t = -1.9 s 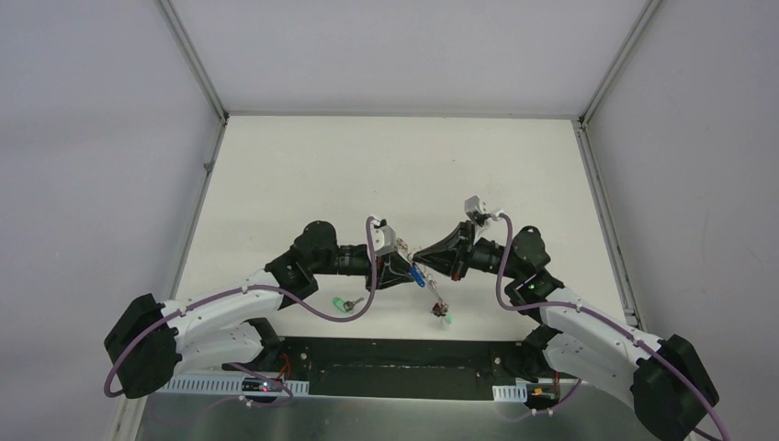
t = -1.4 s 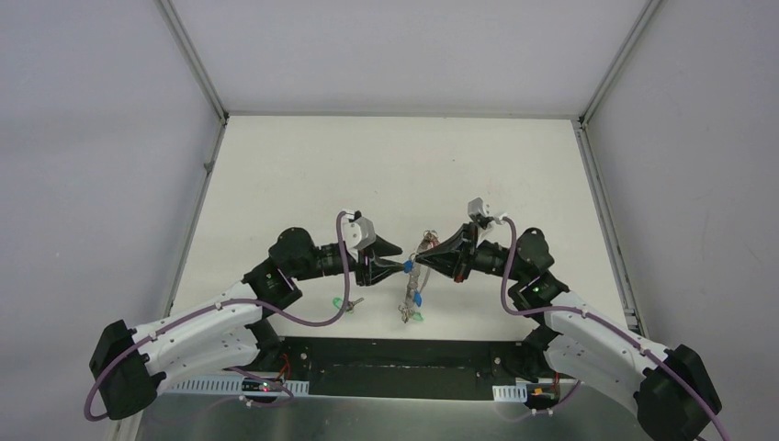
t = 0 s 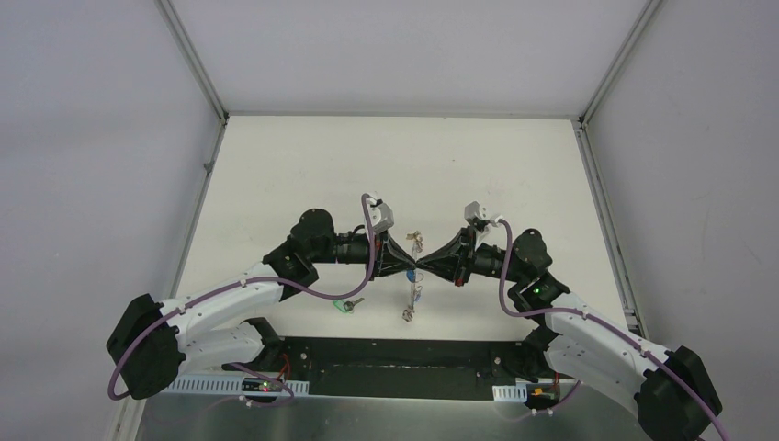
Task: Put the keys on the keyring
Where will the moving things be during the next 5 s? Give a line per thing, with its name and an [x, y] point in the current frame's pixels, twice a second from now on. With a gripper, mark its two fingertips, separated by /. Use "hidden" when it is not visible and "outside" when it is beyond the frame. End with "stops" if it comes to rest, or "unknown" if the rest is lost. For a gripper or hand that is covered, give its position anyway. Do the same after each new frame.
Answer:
key with blue tag: [410, 273] [407, 270] [398, 267] [410, 256] stops
robot's left gripper: [417, 263]/[417, 264] [415, 259]/[415, 259] [403, 258]/[403, 258] [427, 240]/[427, 240] [427, 234]/[439, 242] [394, 210]/[419, 226] [351, 247]/[380, 256] [348, 273]/[378, 273] [352, 267]/[382, 268] stops
robot's right gripper: [416, 262]/[416, 262] [416, 267]/[420, 250] [421, 268]/[434, 245] [432, 268]/[451, 253] [440, 272]/[465, 265] [443, 268]/[470, 264] [435, 269]/[465, 270] [435, 267]/[444, 269] [430, 270]/[432, 271] [432, 267]/[433, 268] [436, 267]/[445, 269]

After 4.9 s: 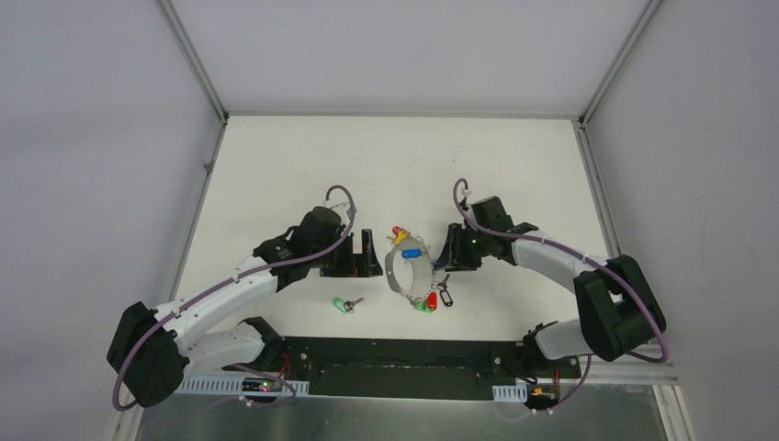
robot's left gripper: [354, 269]/[383, 270] [356, 272]/[385, 273] [360, 273]/[389, 274] [372, 282]/[396, 280] [369, 273]/[393, 273] [386, 282]/[404, 281] [419, 281]/[434, 286] [393, 280]/[408, 284] [394, 275]/[408, 280] [392, 271]/[404, 280] [411, 278]/[421, 288]
robot's right gripper: [436, 266]/[444, 268] [428, 271]/[436, 273] [422, 265]/[429, 265] [426, 276]/[435, 278] [415, 280]/[426, 282] [438, 279]/[449, 284] [445, 283]/[455, 288] [434, 282]/[444, 285] [418, 286]/[424, 287] [422, 284]/[429, 284] [450, 275]/[456, 278]

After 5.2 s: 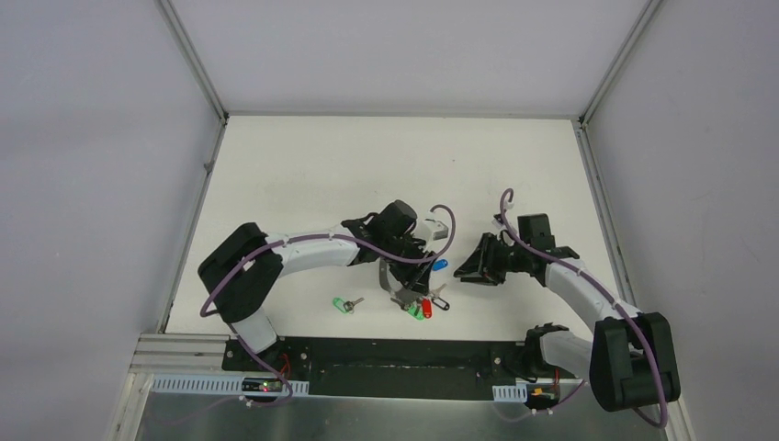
robot's left gripper: [422, 281]/[430, 291] [427, 285]/[433, 292] [426, 288]/[429, 293] [430, 285]/[430, 285] [429, 271]/[434, 276] [372, 267]/[385, 272] [360, 284]/[376, 288] [388, 280]/[398, 283] [430, 278]/[437, 283] [431, 282]/[436, 285] [430, 287]/[431, 287]
robot's right gripper: [455, 273]/[460, 277] [456, 275]/[461, 280] [456, 275]/[461, 280] [456, 275]/[461, 279] [456, 271]/[462, 276] [441, 282]/[451, 285] [429, 291]/[441, 289] [437, 282]/[448, 284] [454, 279]/[462, 284] stops

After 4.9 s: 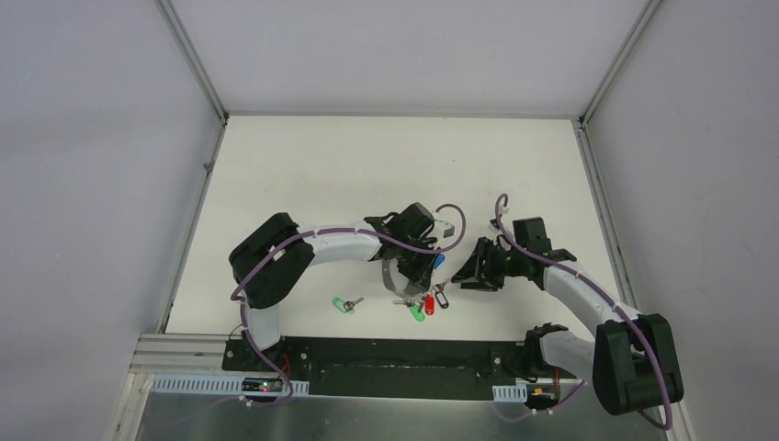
large metal keyring with tagged keys: [408, 269] [407, 267] [408, 267] [416, 275] [419, 280] [421, 285] [419, 289] [416, 286] [413, 276] [401, 272] [402, 269]
robot's left gripper: [430, 286]/[431, 287] [430, 281]/[430, 281] [427, 270]/[427, 270] [423, 262]/[423, 262] [424, 259]/[424, 259] [424, 260]/[424, 260] [421, 266]/[421, 266] [417, 268]/[417, 268] [418, 264]/[418, 264] [430, 269]/[430, 269] [427, 255]/[431, 259]
robot's right gripper: [452, 279]/[460, 284] [451, 274]/[461, 280] [449, 263]/[460, 269] [445, 253]/[451, 251] [430, 264]/[433, 263] [432, 271]/[438, 269] [435, 264]/[440, 252] [432, 270]/[434, 253] [432, 272]/[438, 256] [439, 269]/[451, 260] [444, 271]/[461, 267]

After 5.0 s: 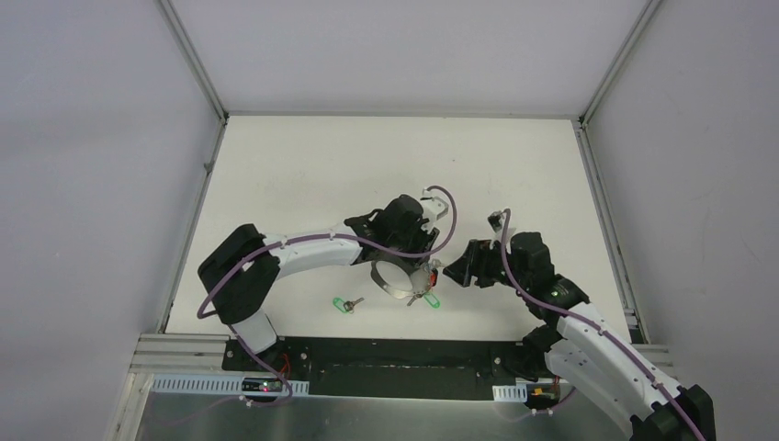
large metal keyring with tagged keys: [402, 269] [402, 269] [402, 269] [402, 269] [402, 266] [418, 266] [434, 277] [437, 285] stops
key with blue tag: hidden [398, 234] [398, 234] [398, 234] [398, 233] [408, 244] [421, 268] [421, 283] stops
robot's left gripper: [423, 251]/[430, 257] [387, 247]/[403, 253] [378, 246]/[394, 252] [378, 246]/[394, 252] [379, 248]/[395, 254] [390, 249]/[401, 260] [414, 247]/[417, 262] [428, 253]/[428, 268] [433, 251]/[434, 267] [434, 256]/[435, 271] [427, 254]/[432, 274]
robot's right gripper: [444, 270]/[461, 267] [439, 281]/[449, 284] [432, 287]/[438, 291] [426, 287]/[428, 288] [430, 278]/[430, 278] [450, 254]/[450, 254] [446, 256]/[446, 256] [440, 261]/[440, 261] [438, 261]/[438, 261] [439, 273]/[439, 273] [441, 268]/[441, 268]

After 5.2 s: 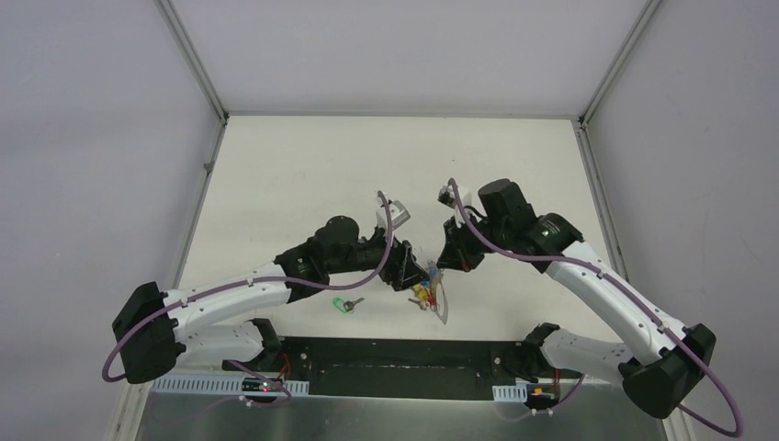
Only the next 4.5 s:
large metal keyring with tagged keys: [436, 291] [429, 287] [427, 287] [417, 285] [403, 282] stops
key with blue tag: [425, 284] hidden hidden hidden [410, 287] [410, 289] [410, 291] [414, 292] stops
robot's left gripper: [418, 258]/[431, 275] [422, 275]/[443, 290] [420, 281]/[423, 282] [416, 273]/[416, 273] stops

